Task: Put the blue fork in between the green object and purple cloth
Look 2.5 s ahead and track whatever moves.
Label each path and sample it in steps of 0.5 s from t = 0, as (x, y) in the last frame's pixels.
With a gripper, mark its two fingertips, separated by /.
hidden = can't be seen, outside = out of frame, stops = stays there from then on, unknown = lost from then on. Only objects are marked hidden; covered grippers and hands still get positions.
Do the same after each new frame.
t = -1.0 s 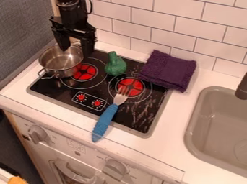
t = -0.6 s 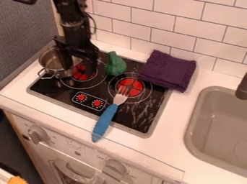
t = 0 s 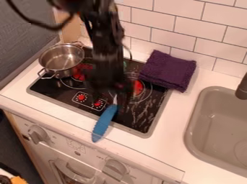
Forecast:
blue-handled fork: (110, 114) (113, 109) (127, 88) (136, 56) (134, 62) (130, 76)
black robot gripper: (95, 103)/(122, 110) (98, 115)/(123, 123) (118, 90)/(136, 95) (129, 60)/(143, 63) (125, 52)/(144, 56) (120, 51)/(144, 56)

